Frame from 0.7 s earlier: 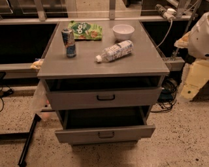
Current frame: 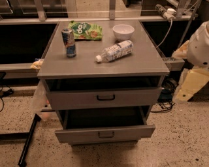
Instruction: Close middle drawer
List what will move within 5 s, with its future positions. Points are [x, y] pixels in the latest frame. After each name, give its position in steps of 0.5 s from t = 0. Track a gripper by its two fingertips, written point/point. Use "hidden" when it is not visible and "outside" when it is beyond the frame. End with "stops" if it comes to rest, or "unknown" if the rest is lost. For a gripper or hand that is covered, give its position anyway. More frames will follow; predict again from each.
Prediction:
robot gripper: [172, 55]/[175, 100] [164, 87]/[165, 104] [157, 104]/[158, 109] [153, 110]/[154, 114] [150, 118]/[150, 122] [144, 130]/[144, 133] [137, 137]/[138, 140] [133, 143]/[133, 145] [132, 145]/[132, 147] [131, 145]/[131, 147] [130, 142]/[130, 144]

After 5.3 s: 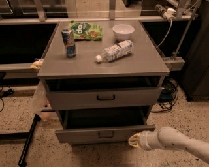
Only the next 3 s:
gray drawer with black handle: [105, 126] [105, 126] [105, 125] [105, 121] [104, 116] stops
robot gripper: [129, 140]/[129, 143] [128, 135]/[128, 138] [128, 131]/[128, 134] [127, 126]/[128, 128] [125, 120]/[126, 123] [126, 122]/[127, 125] [129, 128]/[129, 131]

